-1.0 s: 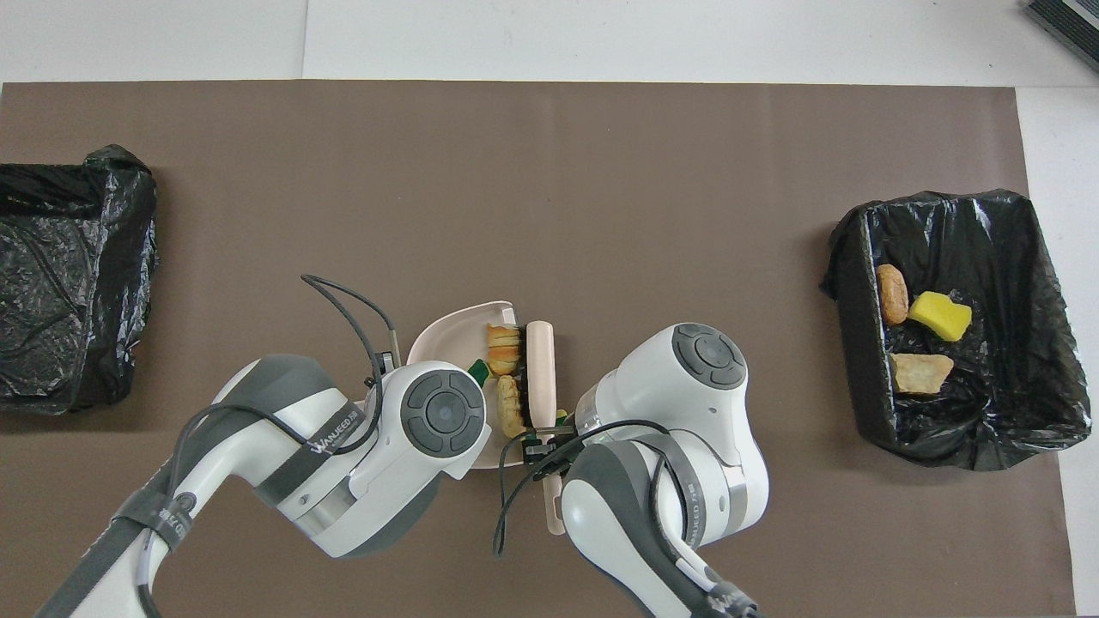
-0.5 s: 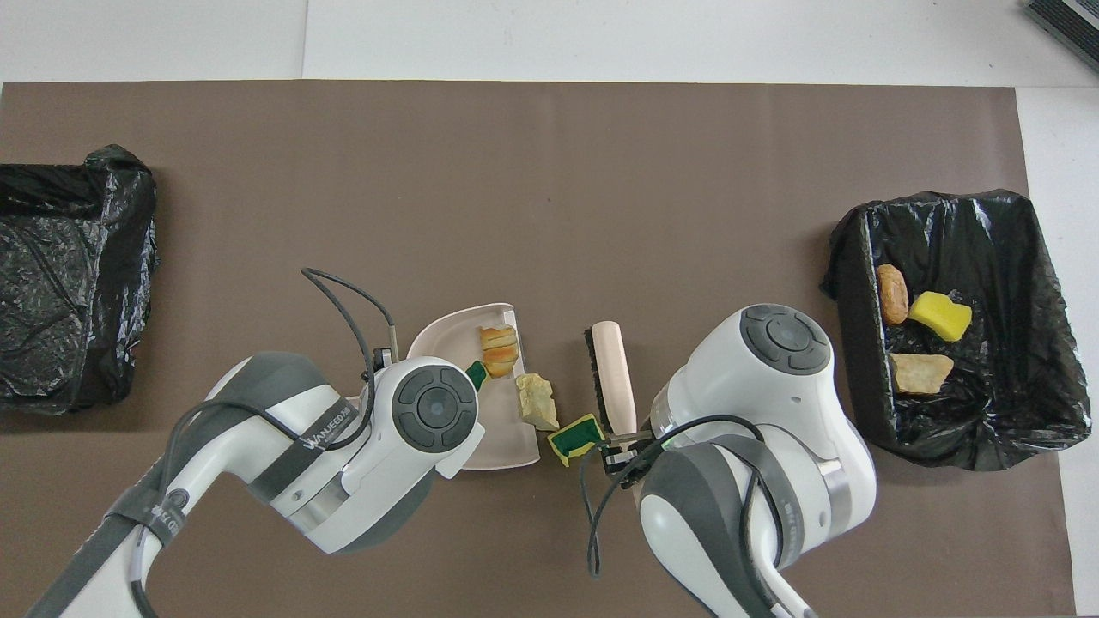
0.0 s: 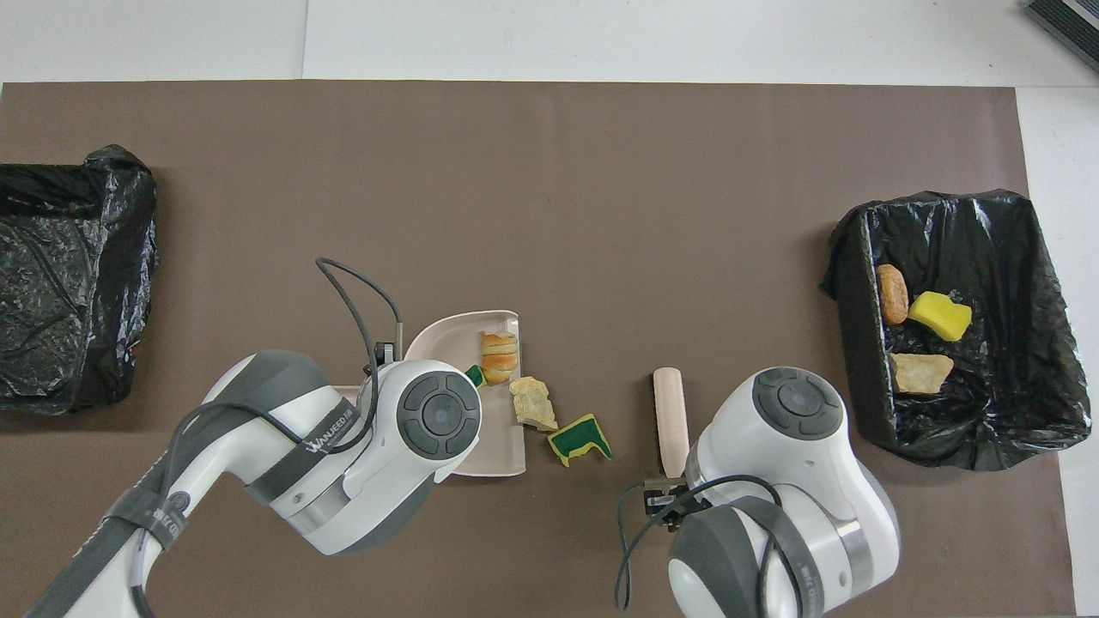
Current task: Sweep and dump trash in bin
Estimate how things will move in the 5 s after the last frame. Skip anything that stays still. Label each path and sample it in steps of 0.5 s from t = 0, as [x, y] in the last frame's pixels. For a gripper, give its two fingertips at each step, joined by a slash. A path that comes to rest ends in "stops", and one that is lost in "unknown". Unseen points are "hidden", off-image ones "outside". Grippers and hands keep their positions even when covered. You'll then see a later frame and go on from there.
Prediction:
pale pink dustpan: [453, 395] [453, 402] [452, 406] [449, 407] [412, 383] [268, 316] [79, 260] [3, 249] [3, 258] hidden hidden
beige hand brush: [678, 463] [623, 478] [533, 466] [506, 468] [527, 469] [534, 490] [479, 522] [473, 518] stops
orange-crusted bread piece: [498, 357] [499, 362] [475, 359] [458, 362] [420, 339] [279, 269] [86, 209] [0, 196] hidden [64, 238] [58, 237]
pale bread chunk: [532, 403] [532, 403] [491, 399] [471, 397] [432, 375] [289, 311] [94, 253] [0, 235] hidden [13, 282] [2, 273]
yellow-green sponge piece: [579, 439] [576, 438] [496, 448] [472, 447] [436, 425] [301, 365] [108, 313] [7, 299] hidden hidden [7, 345]
yellow-green sponge piece: [467, 385] [469, 390] hidden hidden hidden [249, 330] [106, 287] hidden hidden hidden hidden
robot's left gripper: [373, 404]/[374, 382] [373, 411]/[374, 389] [370, 412]/[372, 389] [364, 405]/[367, 383] [327, 382]/[330, 360] [171, 326]/[169, 301] outside outside outside outside outside
robot's right gripper: [689, 527]/[670, 527] [606, 537]/[588, 534] [499, 517]/[481, 513] [527, 524]/[509, 523] [592, 513]/[572, 515] [539, 553]/[519, 555] [492, 581]/[474, 582] [502, 565]/[451, 567] [586, 491]/[508, 501] [664, 430]/[583, 449] [784, 375]/[703, 395]

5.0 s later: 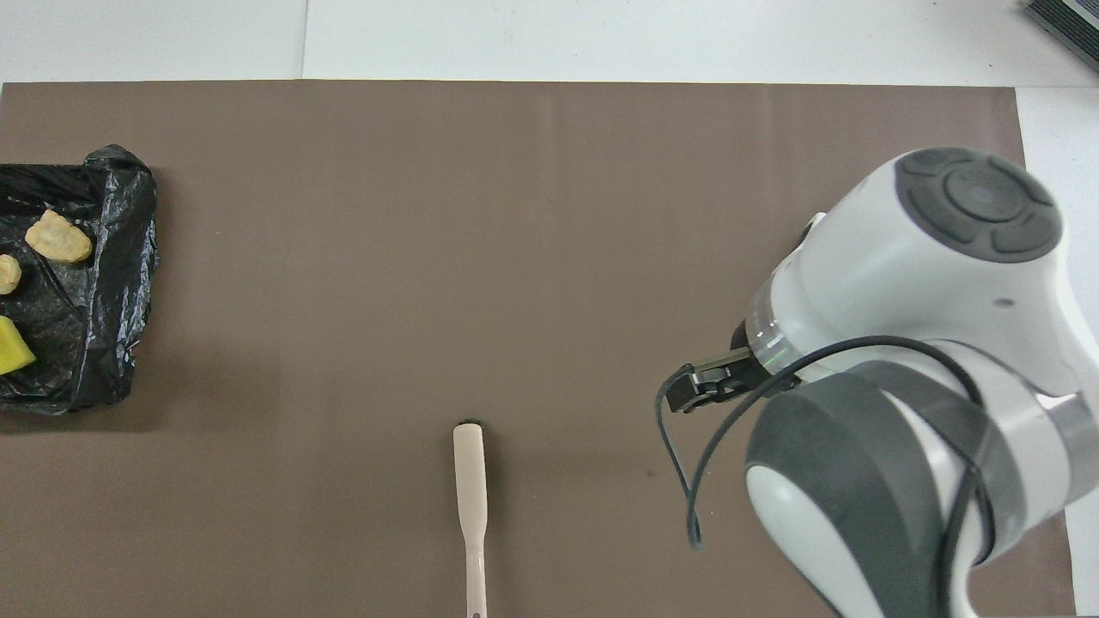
pale pink dustpan: hidden hidden hidden hidden hidden [204, 230] [363, 235] [471, 240] [503, 241] [498, 248] [491, 251]
robot's left gripper: outside outside outside outside outside [102, 259]/[94, 233] [324, 303]/[306, 287] [464, 310]/[442, 305] [508, 307]/[487, 305] [499, 316]/[478, 314] [488, 291]/[432, 287]
robot's right gripper: [780, 376]/[699, 397] [927, 329]/[845, 345] [1052, 291]/[962, 291] [1058, 294]/[963, 296] [1027, 297]/[934, 305] [1044, 301]/[950, 306] stops

